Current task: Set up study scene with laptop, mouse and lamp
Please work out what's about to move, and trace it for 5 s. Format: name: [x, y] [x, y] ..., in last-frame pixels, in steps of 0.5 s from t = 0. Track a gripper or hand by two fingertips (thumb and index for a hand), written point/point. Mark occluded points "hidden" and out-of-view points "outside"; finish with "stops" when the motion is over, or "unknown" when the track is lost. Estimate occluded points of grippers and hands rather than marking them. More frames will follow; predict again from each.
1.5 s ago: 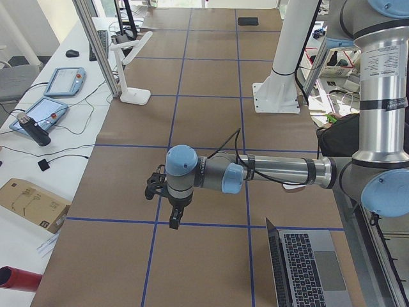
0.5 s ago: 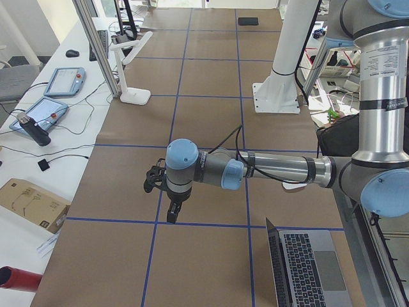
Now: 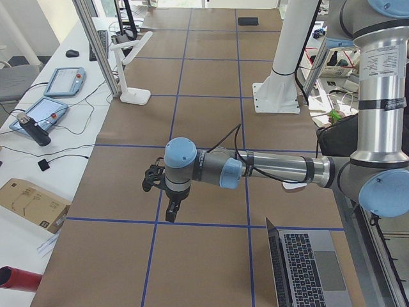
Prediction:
robot's left gripper: [172, 218]/[180, 197] [171, 219]/[179, 198] [179, 231]/[184, 208] [198, 248]/[193, 224] [232, 265]/[212, 246] [259, 261]/[232, 252] [269, 261]/[242, 255] [279, 265]/[252, 261] [283, 267]/[255, 263] [281, 267]/[258, 264] [276, 267]/[265, 265]

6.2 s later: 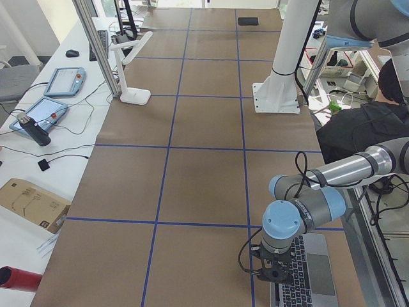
grey laptop: [301, 274] [272, 255] [243, 236] [218, 212] [205, 176] [191, 139] [186, 119] [188, 112] [184, 110] [178, 109] [176, 109]
seated person's hand: outside outside outside [325, 86]/[322, 82] [328, 88]/[325, 84] [331, 89]/[328, 86] [332, 90]/[330, 86] stops
robot's left gripper: [270, 261]/[268, 260] [257, 242]/[255, 241] [228, 217]/[226, 217] [194, 171]/[192, 171] [176, 121]/[175, 121] [168, 100]/[167, 100] [169, 88]/[168, 88] [172, 82]/[171, 83] [163, 81]/[162, 81] [157, 86]/[156, 86] [156, 87]/[155, 88]

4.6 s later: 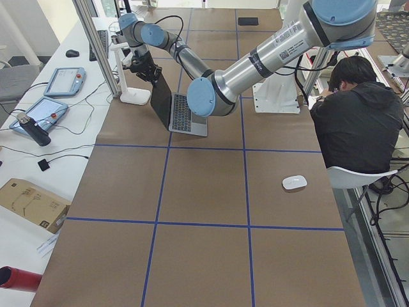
seated person's hand: [333, 92]/[330, 89] [333, 92]/[330, 89] [333, 93]/[330, 90] [335, 89]/[332, 85] [336, 86]/[335, 80] stops
robot's left gripper: [156, 87]/[155, 87] [156, 87]/[156, 87] [157, 86]/[156, 86] [156, 86]/[155, 86] [155, 88]/[154, 88] [155, 88]/[154, 88] [160, 87]/[146, 87] [162, 90]/[146, 88] [170, 92]/[153, 89] [177, 98]/[163, 91] [181, 97]/[169, 87]
robot's right gripper: [205, 2]/outside [205, 2]/outside [205, 2]/outside [205, 2]/outside [205, 2]/outside [205, 2]/outside [205, 2]/outside [205, 2]/outside [207, 2]/outside [217, 6]/[217, 3] [228, 11]/[226, 8]

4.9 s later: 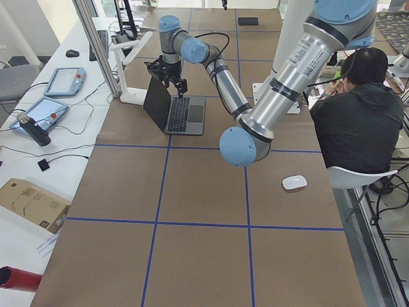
robot's left gripper: [180, 98]/[168, 89] [179, 95]/[168, 84] [178, 92]/[168, 81] [178, 91]/[168, 79] [179, 91]/[169, 79] stops
robot's right gripper: [226, 10]/[225, 7] [234, 15]/[231, 13] [239, 17]/[234, 16] [240, 18]/[236, 18] [238, 19]/[234, 18] [240, 20]/[236, 19] [242, 21]/[238, 20] [243, 21]/[240, 20] [245, 22]/[242, 21] stops

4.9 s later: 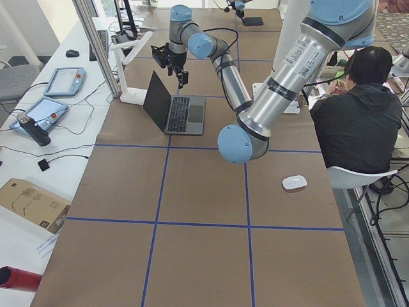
black mouse pad: [252, 21] [243, 22] [233, 23] [227, 25] [224, 26] [222, 32] [220, 40] [217, 49] [212, 59] [208, 67] [206, 71]
robot's left gripper: [180, 88]/[171, 76] [181, 89]/[172, 78] [183, 91]/[174, 79] [184, 92]/[176, 81] [185, 94]/[176, 83] [185, 96]/[176, 85] [186, 99]/[176, 88] [185, 101]/[176, 90] [185, 103]/[176, 92] [184, 105]/[175, 94] [183, 106]/[174, 95]
robot's right gripper: [245, 21]/[245, 21] [241, 17]/[241, 17] [232, 15]/[232, 15] [228, 17]/[228, 17] [224, 17]/[224, 17] [225, 25]/[225, 25] [222, 34]/[222, 34] [216, 41]/[216, 41] [210, 54]/[210, 54] [204, 64]/[204, 64] [200, 71]/[200, 71]

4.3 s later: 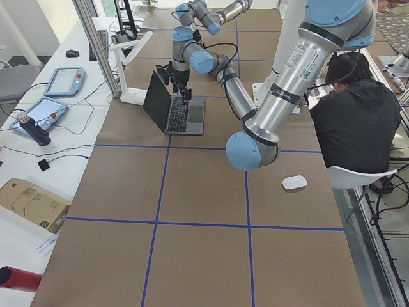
black mouse pad: [208, 65] [207, 70] [205, 74] [204, 79] [204, 80] [203, 81] stops
robot's right gripper: [206, 60]/[206, 60] [202, 69]/[202, 69] [199, 74]/[199, 74] [196, 76]/[196, 76] [195, 77]/[195, 77] [194, 78]/[194, 78] [193, 78]/[193, 78] [193, 78]/[193, 78] [193, 78]/[193, 78] [193, 78]/[193, 78] [188, 78]/[193, 73]

